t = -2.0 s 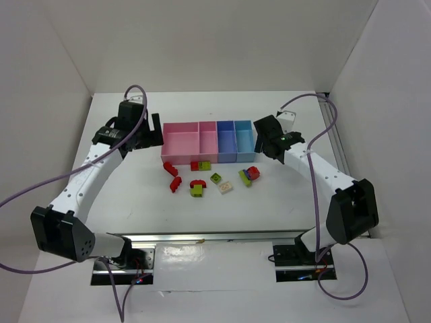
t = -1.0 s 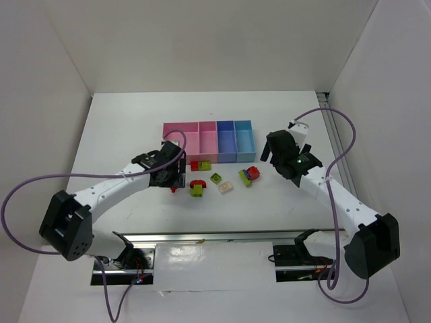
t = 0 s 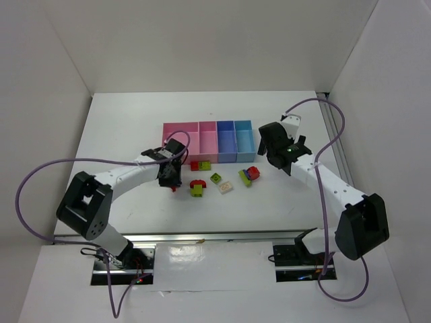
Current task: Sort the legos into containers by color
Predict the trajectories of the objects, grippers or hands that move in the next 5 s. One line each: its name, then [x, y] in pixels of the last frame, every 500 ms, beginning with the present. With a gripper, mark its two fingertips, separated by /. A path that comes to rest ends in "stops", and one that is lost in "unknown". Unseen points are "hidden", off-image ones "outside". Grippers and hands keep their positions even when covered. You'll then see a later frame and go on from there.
red curved brick: [174, 183] [193, 143] [182, 148] hidden [176, 151] [176, 151] [176, 151] [175, 151] [174, 151] hidden hidden
long red brick: hidden [170, 169] [170, 169] [170, 169] [170, 169] [170, 169] [170, 168] [175, 152] hidden [174, 138] [174, 138]
robot's left gripper: [171, 186]/[176, 186] [188, 146]/[194, 146] [173, 145]/[191, 142] [162, 165]/[178, 157] [168, 178]/[180, 171] [172, 174]/[177, 171] [169, 172]/[175, 169] [176, 134]/[182, 132] [182, 151]/[195, 149] [182, 172]/[196, 170] [187, 170]/[197, 169]
robot's right gripper: [269, 148]/[292, 154] [272, 140]/[295, 147] [277, 137]/[300, 145] [276, 139]/[299, 146] [276, 140]/[299, 147] [276, 140]/[298, 147] [274, 141]/[297, 148] [272, 145]/[295, 150] [273, 148]/[296, 154] stops

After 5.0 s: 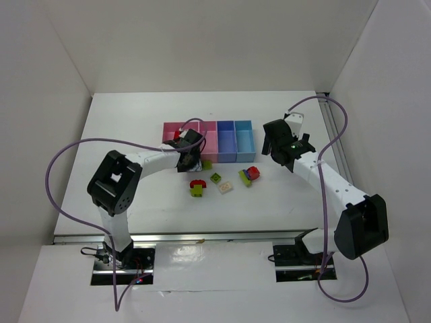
lime green brick: [206, 165] [208, 167] [208, 167] [208, 167] [208, 167] hidden hidden hidden [211, 136] hidden [211, 136]
robot's left gripper: [187, 170]/[197, 169] [186, 169]/[192, 169] [177, 147]/[184, 145] [177, 141]/[191, 138] [191, 173]/[209, 173] [197, 173]/[214, 172] [204, 168]/[215, 167] [203, 156]/[215, 155] [202, 135]/[220, 132] [205, 148]/[221, 147] [210, 172]/[224, 176]

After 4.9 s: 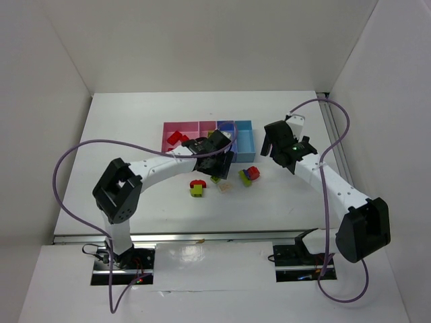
small lime green square brick: [215, 178] [215, 178] [214, 176] hidden hidden [205, 147] stops
red arch brick: [198, 184] [198, 184] [198, 184] [198, 184] [198, 184] [198, 184] hidden hidden hidden hidden [211, 162]
robot's left gripper: [210, 172]/[225, 176] [208, 175]/[221, 178] [211, 176]/[216, 178] [210, 142]/[216, 142] [206, 136]/[215, 136] [198, 141]/[213, 142] [188, 186]/[208, 189] [188, 195]/[206, 195] [187, 194]/[201, 194] [190, 192]/[202, 192] [196, 172]/[208, 174]
robot's right gripper: [271, 150]/[294, 156] [271, 150]/[294, 157] [270, 151]/[293, 157] [271, 152]/[294, 158] [272, 152]/[295, 158] [272, 152]/[295, 158] [269, 153]/[292, 159] [269, 153]/[291, 159] [269, 153]/[291, 159] [269, 153]/[292, 158] [232, 155]/[252, 155]

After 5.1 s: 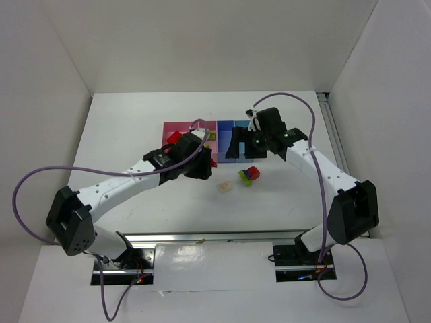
small red square brick: hidden hidden hidden hidden hidden [185, 140] [191, 135] stops
red arch brick: [211, 162] [215, 164] [215, 163] [215, 162] [220, 150] [191, 131] [191, 131] hidden hidden hidden hidden
lime green brick: hidden hidden hidden hidden [199, 173] [168, 173] [166, 172] [187, 160] [196, 161] [195, 161] [194, 158]
robot's left gripper: [198, 171]/[210, 173] [202, 171]/[213, 174] [201, 170]/[213, 173] [201, 168]/[212, 172] [190, 176]/[202, 179] [154, 175]/[166, 171] [157, 173]/[169, 171] [180, 162]/[190, 163] [185, 165]/[195, 168] [185, 163]/[195, 166] [185, 161]/[195, 163]
robot's right gripper: [226, 157]/[244, 157] [211, 161]/[224, 163] [208, 162]/[215, 163] [209, 162]/[213, 163] [218, 150]/[224, 151] [187, 132]/[194, 132] [174, 134]/[189, 134] [191, 151]/[203, 152] [191, 158]/[199, 161] [191, 157]/[197, 159] [195, 154]/[198, 156]

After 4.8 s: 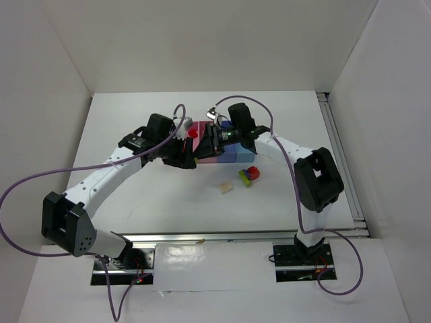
lime green brick: [195, 160] [193, 154] [193, 149] [196, 151] [199, 153] [199, 154] [204, 151] [205, 148] [205, 149] [216, 153] [222, 148]
robot's left gripper: [184, 162]/[194, 165] [188, 157]/[198, 160] [183, 151]/[194, 154] [187, 155]/[197, 158] [190, 156]/[199, 159] [189, 155]/[198, 159] [195, 151]/[204, 155] [194, 147]/[203, 152] [195, 148]/[204, 153] [188, 161]/[197, 165] [188, 177]/[198, 180]
robot's right gripper: [192, 156]/[195, 158] [199, 150]/[201, 152] [201, 152]/[207, 159] [198, 145]/[204, 153] [193, 147]/[199, 155] [194, 151]/[196, 154] [201, 146]/[204, 150] [201, 142]/[203, 147] [203, 143]/[204, 149] [214, 144]/[217, 148] [220, 150]/[225, 153]

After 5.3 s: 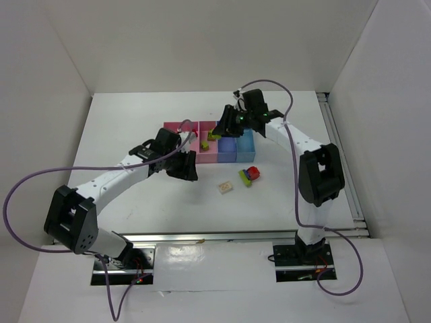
lime green brick: [215, 134] [210, 143] [211, 149] [211, 149] [211, 149] hidden hidden hidden hidden hidden hidden
beige flat brick: [226, 188] [226, 188] [226, 188] [226, 188] [226, 188] [226, 188] [226, 188] [226, 188] [224, 187] [223, 184] [222, 177]
robot's left gripper: [186, 175]/[196, 178] [185, 154]/[196, 154] [192, 146]/[203, 146] [198, 138]/[212, 137] [198, 134]/[214, 134] [194, 140]/[209, 141] [212, 177]/[228, 188] [219, 182]/[231, 193] [220, 181]/[230, 189] [221, 183]/[228, 190] [221, 173]/[227, 178]
robot's right gripper: [213, 134]/[219, 136] [201, 135]/[214, 137] [233, 127]/[247, 130] [258, 138]/[274, 142] [260, 153]/[275, 157] [248, 169]/[265, 171] [253, 163]/[270, 167] [270, 153]/[287, 160] stops

